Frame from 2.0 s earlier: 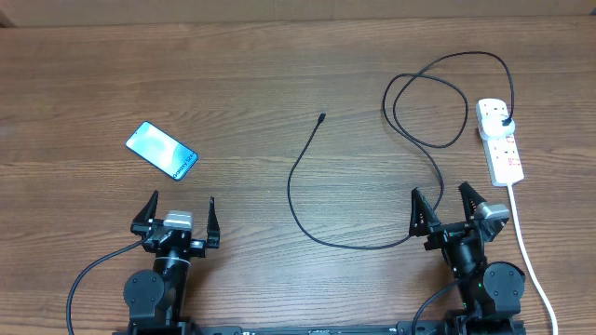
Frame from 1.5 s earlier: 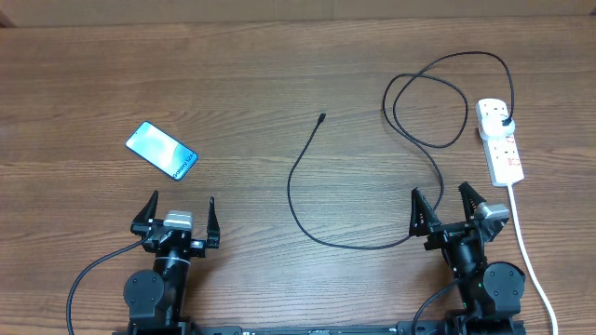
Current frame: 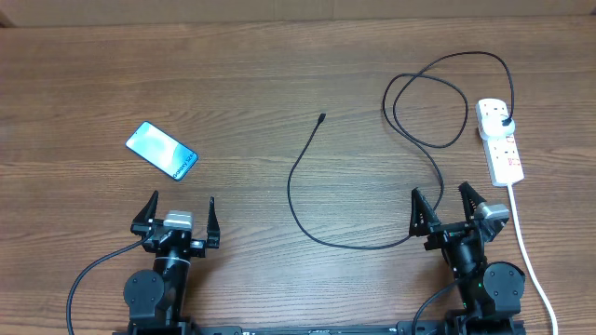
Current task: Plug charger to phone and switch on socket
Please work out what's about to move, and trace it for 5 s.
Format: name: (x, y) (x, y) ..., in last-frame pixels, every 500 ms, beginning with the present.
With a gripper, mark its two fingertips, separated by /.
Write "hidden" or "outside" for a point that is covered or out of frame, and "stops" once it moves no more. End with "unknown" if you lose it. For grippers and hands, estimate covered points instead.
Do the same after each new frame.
robot's left gripper: (159, 194)/(211, 199) (159, 194)/(211, 199) (158, 194)/(210, 199) (159, 194)/(210, 199) (159, 194)/(210, 198) (155, 193)/(208, 196) (150, 192)/(204, 195) (144, 181)/(200, 183) (149, 142)/(204, 144) (159, 153)/(210, 148) (163, 153)/(205, 137)

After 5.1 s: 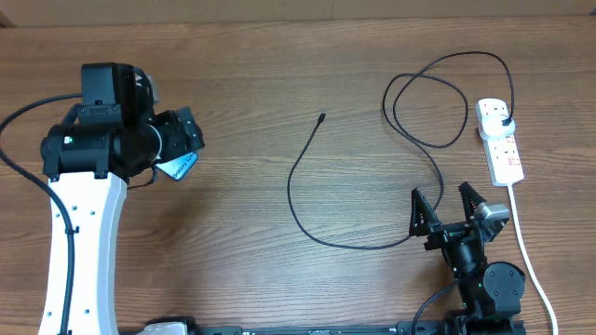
blue-screen smartphone: (162, 151) (162, 151) (162, 151) (162, 151) (162, 151) (163, 154) (185, 157) (223, 157) (234, 158) stops
robot's left gripper: (156, 152)/(198, 133) (139, 162)/(175, 132) (145, 162)/(177, 131) (147, 165)/(174, 133) (151, 170)/(177, 138) (155, 169)/(175, 144) (169, 172)/(194, 154) (210, 167)/(241, 157) (220, 168)/(252, 159) stops

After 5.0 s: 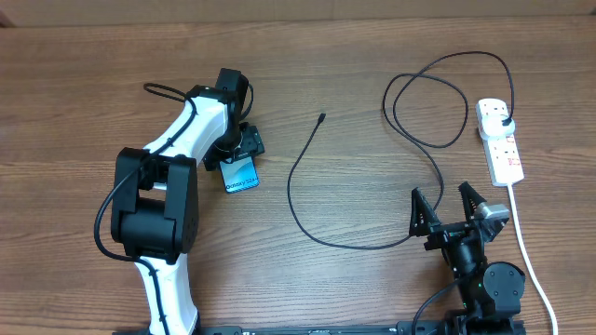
blue-screen smartphone: (235, 157) (235, 157) (235, 157) (234, 138) (259, 134) (285, 129) (304, 148) (322, 167) stops
robot's left gripper: (219, 167)/(252, 155) (220, 166)/(250, 156) (221, 167)/(250, 157) (220, 146)/(250, 136) (244, 138)/(272, 124) (274, 140)/(299, 119) (278, 142)/(305, 118) (277, 144)/(308, 118) (270, 143)/(304, 115) (295, 150)/(338, 140) (310, 143)/(353, 142)

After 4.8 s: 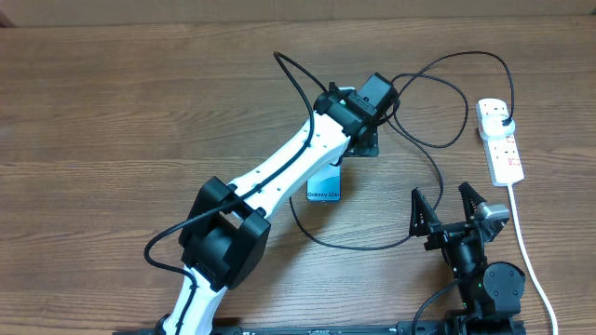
blue-screen smartphone: (322, 167) (322, 167) (322, 167) (322, 167) (322, 167) (322, 167) (322, 167) (324, 168) (330, 170) (336, 173) (333, 163)
robot's left gripper: (313, 143)/(357, 141) (306, 153)/(347, 153) (306, 161)/(346, 161) (299, 161)/(336, 156) (308, 163)/(337, 160) (301, 164)/(342, 164) (301, 166)/(341, 166) (307, 168)/(338, 168) (307, 168)/(338, 168) (321, 173)/(352, 171) (325, 173)/(354, 164)

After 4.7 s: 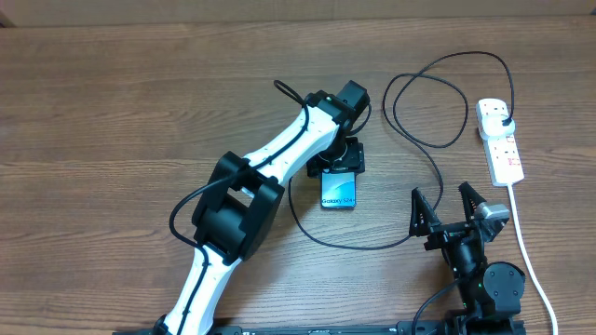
blue-screen smartphone: (338, 174) (330, 156) (321, 138) (312, 128) (295, 116) (279, 110) (278, 111) (274, 116) (264, 128) (247, 132) (257, 118)
robot's left gripper: (323, 174)/(354, 171) (322, 167)/(348, 151) (323, 152)/(339, 123) (321, 143)/(332, 111) (294, 129)/(300, 96) (277, 126)/(281, 93) (277, 126)/(281, 94) (282, 128)/(287, 96) (264, 143)/(273, 114) (242, 151)/(256, 124) (244, 127)/(263, 100)

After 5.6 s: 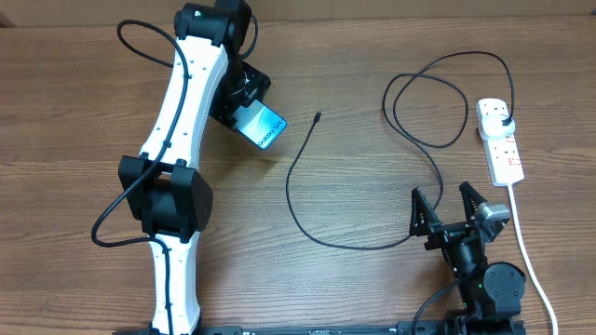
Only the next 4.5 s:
blue-screen smartphone: (250, 116) (257, 119) (268, 121) (269, 121) (276, 121) (287, 123) (295, 126) (300, 129) (304, 131) (306, 131)
robot's left gripper: (236, 127)/(257, 102) (241, 128)/(264, 104) (250, 128)/(274, 105) (254, 129)/(278, 105) (261, 131)/(283, 106) (275, 135)/(297, 109) (288, 140)/(310, 114) (293, 142)/(315, 116) stops
robot's right gripper: (417, 190)/(462, 184) (391, 207)/(425, 190) (374, 201)/(395, 182) (364, 156)/(378, 164) (338, 147)/(351, 164) (325, 140)/(337, 154) (322, 131)/(331, 142) (315, 135)/(322, 143) stops

